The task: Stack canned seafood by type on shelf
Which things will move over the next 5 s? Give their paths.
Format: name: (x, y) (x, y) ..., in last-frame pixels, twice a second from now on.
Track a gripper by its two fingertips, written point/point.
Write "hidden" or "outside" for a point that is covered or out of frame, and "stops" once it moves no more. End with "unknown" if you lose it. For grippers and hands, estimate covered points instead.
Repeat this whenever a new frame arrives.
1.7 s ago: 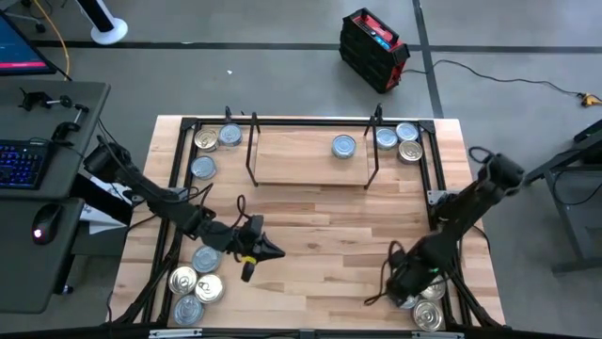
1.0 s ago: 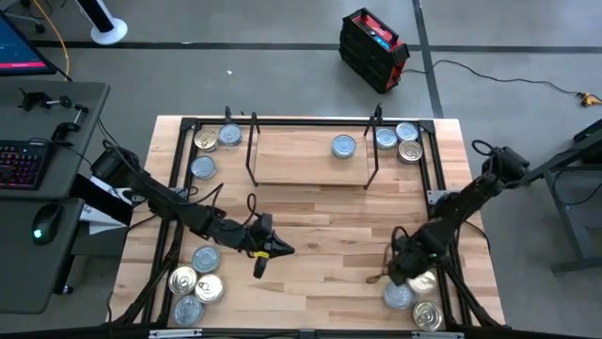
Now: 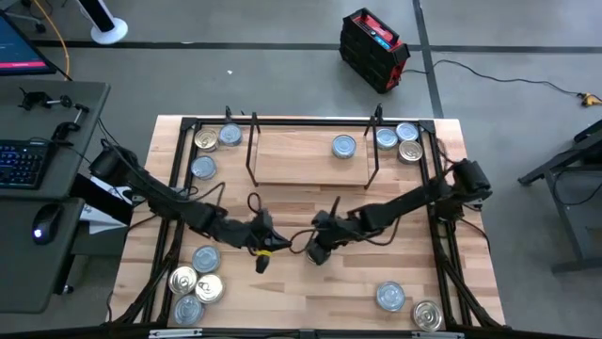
silver pull-tab can: (318, 250) (318, 250) (318, 250) (318, 252) (316, 253) (312, 255) (303, 244) (298, 228) hidden hidden hidden
robot's left gripper: (292, 246)/(292, 246) (307, 250)/(307, 250) (308, 243)/(308, 243) (310, 248)/(310, 248) (308, 255)/(308, 255) (305, 260)/(305, 260) (303, 268)/(303, 268) (283, 249)/(283, 249) (262, 223)/(262, 223) (257, 240)/(257, 240) (256, 241)/(256, 241)
robot's right gripper: (310, 247)/(310, 247) (347, 254)/(347, 254) (341, 250)/(341, 250) (340, 247)/(340, 247) (330, 252)/(330, 252) (321, 256)/(321, 256) (311, 255)/(311, 255) (315, 248)/(315, 248) (296, 228)/(297, 227) (281, 222)/(299, 216) (288, 223)/(308, 218)

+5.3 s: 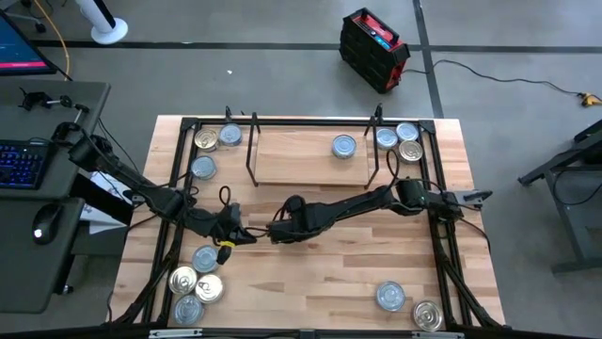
silver pull-tab can: hidden hidden hidden (290, 195) (281, 168) (279, 164) (274, 165) (270, 166) stops
robot's left gripper: (257, 241)/(257, 241) (252, 225)/(252, 225) (236, 207)/(236, 207) (247, 188)/(247, 188) (255, 166)/(255, 166) (241, 159)/(241, 159) (234, 161)/(234, 161) (234, 160)/(234, 160) (234, 161)/(234, 161) (244, 173)/(244, 173) (275, 191)/(275, 191)
robot's right gripper: (286, 229)/(306, 224) (301, 221)/(311, 217) (313, 219)/(322, 214) (297, 188)/(302, 190) (289, 161)/(295, 164) (275, 160)/(281, 165) (272, 160)/(284, 169) (270, 160)/(282, 169) (279, 151)/(293, 155) (307, 187)/(321, 184) (356, 238)/(357, 238)

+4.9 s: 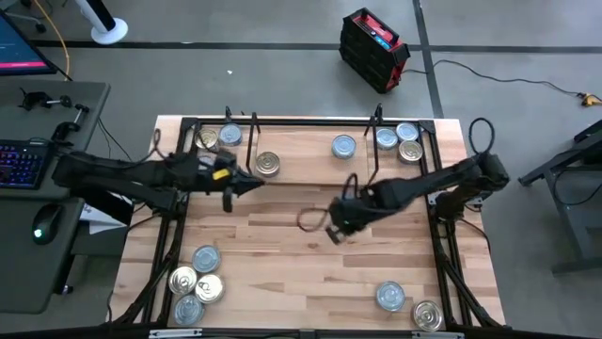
blue-grey can with green label: (386, 139) (386, 139) (386, 139) (386, 139) (386, 139) (386, 139) (386, 139) (386, 139) (387, 148) (388, 158) (389, 165)
robot's left gripper: (266, 182)/(266, 182) (286, 226)/(286, 226) (275, 220)/(275, 220) (270, 196)/(270, 196) (269, 179)/(269, 179) (268, 174)/(268, 174) stops
robot's right gripper: (343, 229)/(343, 229) (377, 256)/(377, 256) (403, 244)/(403, 244) (402, 180)/(402, 180) (400, 125)/(400, 125) (388, 132)/(388, 132) (389, 136)/(389, 136) (391, 141)/(391, 141) (389, 140)/(389, 140) (392, 156)/(392, 156) (394, 169)/(394, 169)

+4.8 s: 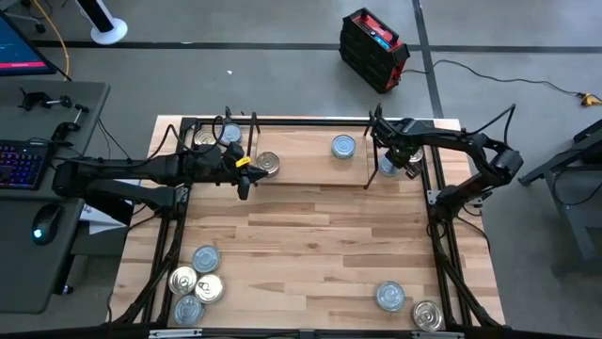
silver pull-tab can: (267, 165) (267, 165) (267, 165) (267, 165) (267, 165) (267, 165) (267, 165) (265, 165) (257, 165) (251, 165) (249, 165)
wooden shelf with black frame: (312, 156) (312, 157) (312, 157) (311, 157) (311, 157) (311, 157) (311, 157) (310, 157) (301, 157) (296, 156) (294, 156)
blue-grey can: (343, 147) (343, 147) (343, 148) (343, 148) (343, 148) (343, 148) (343, 148) (342, 148) (333, 147) (328, 146) (326, 146)
robot's left gripper: (268, 173)/(268, 173) (268, 173)/(268, 173) (268, 175)/(268, 175) (267, 144)/(267, 144) (264, 130)/(264, 130) (263, 128)/(263, 128) (256, 119)/(256, 119) (239, 118)/(239, 118) (207, 120)/(207, 120) (225, 135)/(225, 135) (261, 145)/(261, 145)
robot's right gripper: (396, 165)/(396, 165) (403, 165)/(403, 165) (417, 156)/(417, 156) (393, 139)/(393, 139) (386, 145)/(386, 145) (380, 143)/(380, 143) (387, 142)/(387, 142) (382, 141)/(382, 141) (365, 139)/(365, 139) (388, 143)/(388, 143) (391, 165)/(391, 165)

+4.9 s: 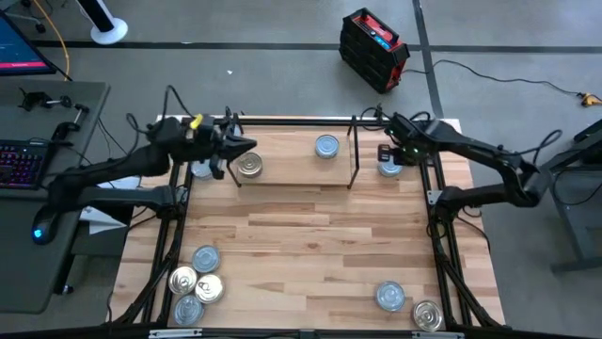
blue-grey can with green label: (389, 165) (389, 165) (389, 165) (389, 165) (389, 164) (386, 168) hidden hidden (331, 250) (324, 253) (324, 253)
robot's left gripper: (257, 143)/(257, 143) (264, 145)/(264, 145) (278, 139)/(278, 139) (289, 131)/(289, 131) (309, 154)/(309, 154) (310, 201)/(310, 201) (293, 229)/(293, 229) (292, 245)/(292, 245) (310, 267)/(310, 267) (315, 247)/(315, 247) (313, 246)/(313, 246)
robot's right gripper: (396, 163)/(396, 163) (390, 169)/(390, 169) (391, 169)/(391, 169) (391, 168)/(391, 168) (390, 167)/(390, 167) (388, 171)/(388, 171) (381, 206)/(381, 206) (363, 244)/(363, 244) (324, 264)/(324, 264) (351, 261)/(351, 261) (347, 252)/(347, 252)

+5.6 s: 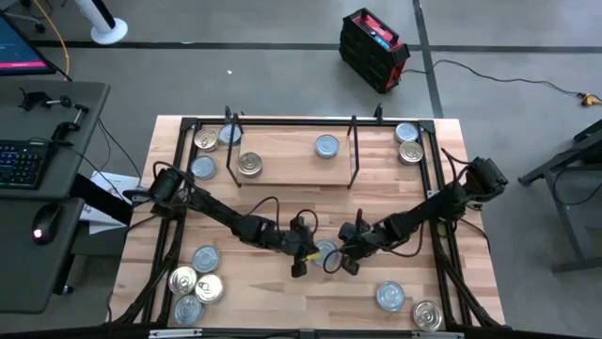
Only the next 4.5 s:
blue-grey can with green label: (325, 254) (321, 259) (318, 262) (316, 265) (317, 258) (314, 224) (310, 190) (309, 169) hidden hidden
robot's left gripper: (318, 251)/(318, 251) (309, 257)/(309, 257) (306, 259)/(306, 259) (293, 247)/(293, 247) (286, 255)/(286, 255) (289, 267)/(289, 267) (250, 221)/(250, 221) (235, 230)/(235, 230) (233, 225)/(233, 225) (236, 217)/(236, 217)
robot's right gripper: (338, 250)/(338, 250) (330, 252)/(330, 252) (315, 252)/(315, 252) (311, 252)/(311, 252) (320, 272)/(313, 254) (320, 266)/(312, 249) (313, 241)/(311, 233) (315, 148)/(317, 141) (325, 141)/(327, 135) (328, 141)/(330, 134)

